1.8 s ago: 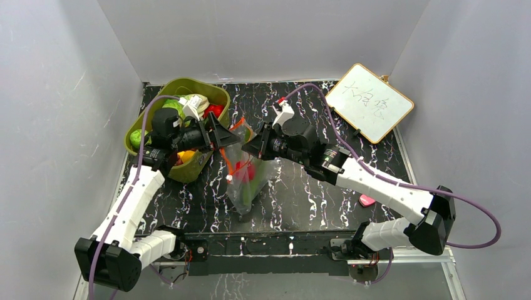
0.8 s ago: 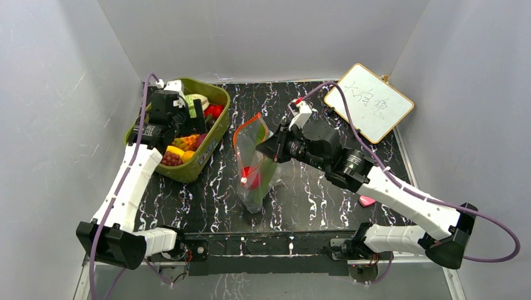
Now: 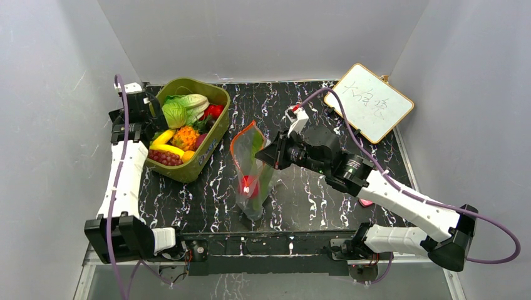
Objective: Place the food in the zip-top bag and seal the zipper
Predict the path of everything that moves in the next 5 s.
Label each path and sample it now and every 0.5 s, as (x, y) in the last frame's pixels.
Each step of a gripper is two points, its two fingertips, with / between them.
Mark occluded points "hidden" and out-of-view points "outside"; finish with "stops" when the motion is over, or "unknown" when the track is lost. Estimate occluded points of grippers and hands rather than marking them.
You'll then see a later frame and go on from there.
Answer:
clear zip-top bag with orange zipper: (253, 170) (255, 169) (258, 169) (260, 168) (260, 168) (264, 168) (256, 172) (253, 173) (252, 172) (255, 171) (258, 168)
bumpy round green fruit: hidden hidden hidden hidden hidden hidden (206, 128) (224, 135) (242, 142) (251, 151) (258, 161)
robot's left gripper: (130, 133)/(156, 125) (133, 137)/(155, 131) (132, 142)/(154, 136) (137, 141)/(153, 137) (145, 137)/(162, 132) (166, 128)/(182, 123) (202, 134)/(212, 134) (222, 141)/(228, 142) (238, 149)/(248, 147) (236, 149)/(251, 148) (215, 140)/(235, 140)

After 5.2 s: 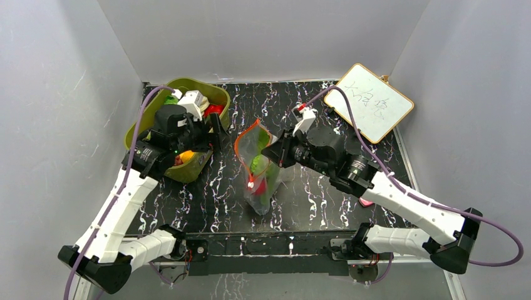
clear zip-top bag with orange zipper: (260, 167) (267, 168) (267, 168) (268, 168) (270, 166) (271, 165) (271, 165) (271, 165) (270, 166) stops
bumpy round green fruit: (261, 165) (268, 167) (268, 167) (269, 167) (272, 166) (275, 165) (275, 165) (275, 165) (273, 165) stops
orange toy pineapple: hidden hidden (190, 135) (190, 135) (190, 135) (190, 135) (190, 135) (191, 134) (190, 125) (189, 116) (187, 112)
robot's left gripper: (210, 138)/(230, 139) (178, 130)/(198, 130) (154, 137)/(171, 135) (164, 149)/(177, 146) (162, 151)/(176, 148) (156, 140)/(173, 139) (172, 134)/(190, 134) (179, 134)/(191, 134) (180, 134)/(188, 134) (177, 128)/(185, 128) (174, 122)/(182, 121)
robot's right gripper: (262, 151)/(262, 151) (268, 151)/(268, 151) (270, 152)/(270, 152) (271, 152)/(271, 152) (272, 151)/(272, 151) (274, 149)/(274, 149) (275, 149)/(275, 149) (275, 148)/(275, 148) stops

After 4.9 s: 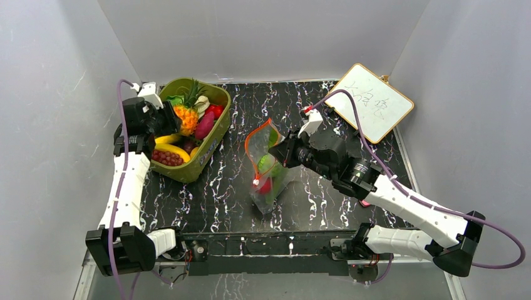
clear zip-top bag with orange zipper: (267, 167) (266, 166) (265, 166) (266, 166) (265, 166) (265, 165) (266, 165) (267, 155) (267, 144) (277, 140) (275, 139)
bumpy round green fruit: (270, 165) (268, 164) (266, 164) (267, 164) (266, 164) (266, 164) (267, 163) (268, 155) (268, 144) (278, 143) (277, 141)
light green cabbage: (174, 111) (185, 122) (193, 131) stops
orange toy pineapple: (187, 112) (181, 117) (177, 121) stops
round red fruit: (263, 185) (261, 184) (260, 183) (261, 183) (261, 183) (261, 183) (261, 183) (261, 174) (261, 163) (268, 159) (267, 158)
robot's left gripper: (172, 121)/(181, 120) (173, 117)/(181, 116) (161, 128)/(174, 125) (176, 124)/(192, 120) (188, 135)/(200, 133) (200, 141)/(205, 140) (194, 130)/(196, 130) (199, 132)/(208, 131) (203, 133)/(214, 132) (197, 128)/(212, 127) (199, 108)/(212, 107)
robot's right gripper: (270, 149)/(270, 149) (267, 148)/(267, 148) (267, 148)/(267, 148) (269, 147)/(269, 147) (267, 148)/(267, 148) (267, 148)/(267, 148) (268, 148)/(268, 148) (268, 144)/(268, 144) (272, 123)/(272, 123) (279, 120)/(279, 120) (274, 122)/(274, 122)

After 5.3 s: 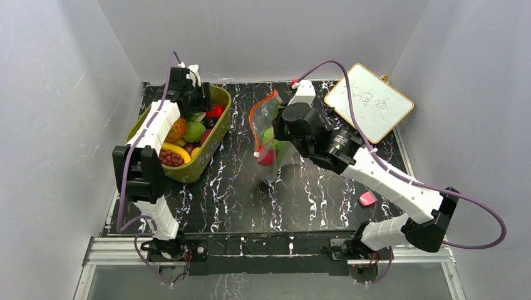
clear zip-top bag with orange zipper: (271, 138) (281, 146) (285, 143) (282, 139) (285, 140) (285, 147) (281, 152) (274, 153) (267, 149) stops
bumpy round green fruit: (273, 138) (282, 149) (286, 147) (285, 142) (287, 144) (287, 151) (283, 155) (278, 156) (269, 152) (265, 148) (263, 151)
dark purple round fruit: (209, 123) (209, 123) (209, 123) (209, 123) (209, 123) (212, 117) (221, 107) (235, 109) (247, 122) (252, 133) (259, 132)
round red fruit: (265, 157) (274, 166) (275, 162) (275, 159) (277, 161) (276, 168) (274, 173) (268, 174) (259, 169) stops
robot's left gripper: (200, 109)/(213, 108) (202, 116)/(215, 115) (203, 116)/(214, 114) (208, 122)/(219, 122) (209, 122)/(219, 121) (208, 113)/(218, 110) (214, 106)/(223, 101) (231, 109)/(237, 102) (247, 128)/(252, 122) (248, 133)/(254, 126) (242, 119)/(254, 110)
robot's right gripper: (274, 121)/(274, 121) (282, 128)/(282, 128) (290, 126)/(290, 126) (286, 123)/(286, 123) (289, 122)/(289, 122) (290, 130)/(290, 130) (286, 135)/(286, 135) (272, 136)/(272, 136) (264, 128)/(264, 128) stops

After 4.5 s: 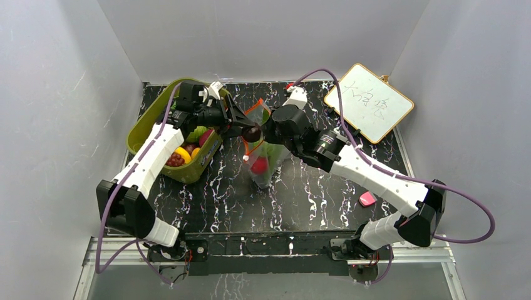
clear zip-top bag with orange zipper: (265, 144) (264, 147) (268, 147) (273, 151) (271, 154) stops
dark purple round fruit: (251, 133) (259, 132) (268, 130) (272, 133) (270, 135) stops
round red fruit: (258, 165) (257, 169) (262, 170) (267, 174) stops
robot's left gripper: (248, 132)/(254, 126) (245, 123)/(256, 112) (226, 112)/(242, 105) (200, 120)/(215, 114) (192, 134)/(210, 127) (196, 138)/(213, 131) (199, 140)/(215, 131) (200, 140)/(211, 128) (186, 141)/(197, 129) (180, 125)/(195, 116) (189, 119)/(208, 113)
robot's right gripper: (262, 127)/(262, 127) (261, 129)/(261, 129) (269, 129)/(269, 129) (275, 132)/(275, 132) stops

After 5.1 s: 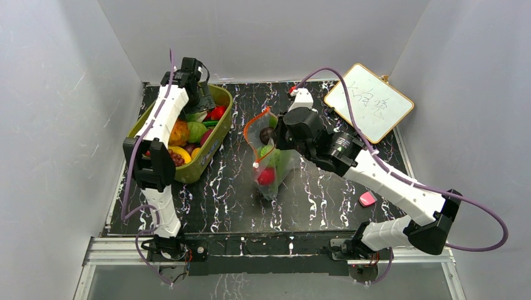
light green cabbage: (193, 131) (193, 132) (191, 134) (191, 134) (194, 131) (198, 119) (207, 104) (227, 107) (249, 113) (250, 130) (256, 132)
orange toy pineapple: (178, 128) (176, 132) (174, 135) (173, 135) (173, 133) (176, 129) (182, 127) (185, 128) (187, 128) stops
robot's left gripper: (190, 119)/(209, 113) (184, 129)/(204, 124) (182, 133)/(201, 127) (186, 133)/(197, 131) (189, 128)/(199, 125) (190, 113)/(201, 109) (199, 102)/(209, 97) (223, 102)/(230, 95) (243, 118)/(246, 110) (243, 130)/(249, 124) (244, 133)/(252, 128)
robot's right gripper: (272, 133)/(272, 133) (275, 132)/(275, 132) (277, 131)/(277, 131) (277, 131)/(277, 131) (278, 132)/(278, 132) (278, 132)/(278, 132) (275, 136)/(275, 136) (275, 133)/(275, 133) (268, 131)/(268, 131) (263, 128)/(263, 128) (256, 128)/(256, 128)

